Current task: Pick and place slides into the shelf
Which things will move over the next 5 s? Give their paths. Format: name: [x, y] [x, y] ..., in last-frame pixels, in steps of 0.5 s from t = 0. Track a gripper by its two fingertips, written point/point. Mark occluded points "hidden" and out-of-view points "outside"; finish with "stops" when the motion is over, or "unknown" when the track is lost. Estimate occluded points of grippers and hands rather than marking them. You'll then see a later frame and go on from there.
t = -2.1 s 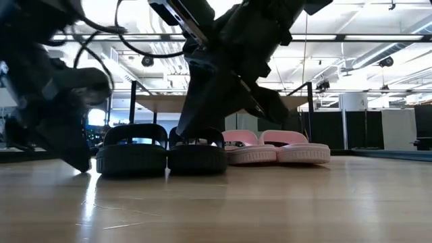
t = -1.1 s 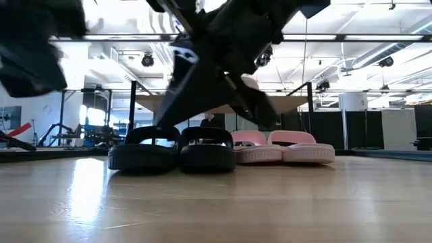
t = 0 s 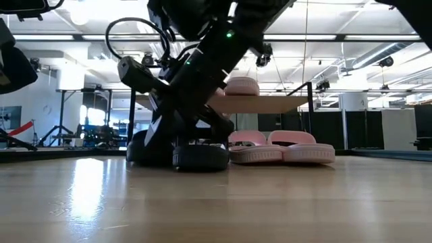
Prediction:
robot's left gripper: outside outside outside outside [41, 107]/[41, 107] [108, 145]/[108, 145] [138, 147]/[138, 147] [111, 126]/[111, 126] [91, 56]/[91, 56] [90, 72]/[90, 72] [94, 75]/[94, 75]
robot's right gripper: [148, 145]/[148, 145] [122, 131]/[122, 132] [194, 170]/[194, 170] [193, 160]/[193, 160] [156, 132]/[156, 132] [197, 101]/[197, 101] [207, 95]/[207, 95] [218, 126]/[219, 126] [201, 156]/[201, 156] [185, 145]/[185, 145] [197, 138]/[197, 138]

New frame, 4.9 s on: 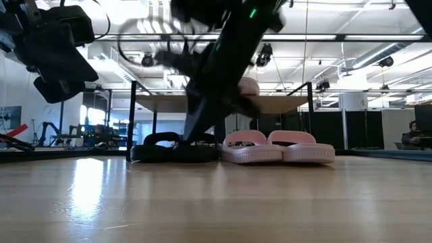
pink slide sandal: [252, 148] [252, 148] [252, 148] [252, 148] [252, 148] [251, 148] [245, 147] [238, 147] stops
pink slide sandal: [300, 148] [300, 148] [300, 148] [300, 148] [300, 148] [300, 148] [300, 148] [300, 148] [293, 148] [286, 147] [281, 147]
robot's left gripper: [94, 74]/[94, 74] [114, 123]/[114, 123] [139, 150]/[139, 150] [146, 150]/[146, 150] [148, 137]/[148, 137] [133, 46]/[133, 46] [134, 30]/[134, 30] [135, 37]/[135, 37] stops
robot's right gripper: [187, 141]/[187, 141] [239, 126]/[239, 126] [270, 114]/[270, 114] [290, 116]/[291, 116] [297, 140]/[297, 140] [282, 160]/[282, 160] [256, 159]/[256, 159] [241, 156]/[242, 156] [315, 155]/[315, 155] [305, 162]/[305, 162] [280, 155]/[280, 155]

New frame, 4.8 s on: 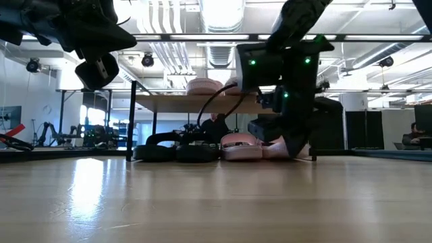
robot's left gripper: [134, 40]/[134, 40] [134, 40]/[134, 40] [131, 90]/[131, 90] [154, 137]/[154, 137] [191, 146]/[191, 146] [202, 152]/[202, 152] [214, 132]/[214, 132] outside outside outside outside
robot's right gripper: [293, 156]/[293, 156] [271, 155]/[271, 155] [336, 92]/[336, 92] [342, 82]/[342, 82] [340, 83]/[340, 83] [340, 83]/[340, 83] [336, 85]/[337, 85] [282, 39]/[282, 39] [352, 43]/[352, 43] outside [358, 16]/[358, 16]

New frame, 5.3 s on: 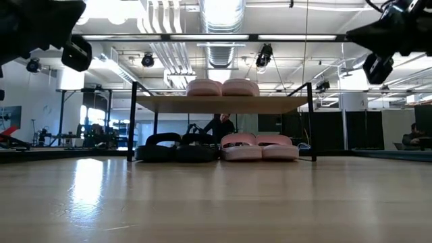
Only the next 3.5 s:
robot's left gripper: [84, 11]/[84, 11] [86, 17]/[86, 17] [89, 29]/[88, 29] stops
robot's right gripper: [347, 36]/[347, 36] [344, 62]/[344, 62] [342, 78]/[342, 78] [342, 74]/[342, 74] [340, 66]/[340, 66] stops

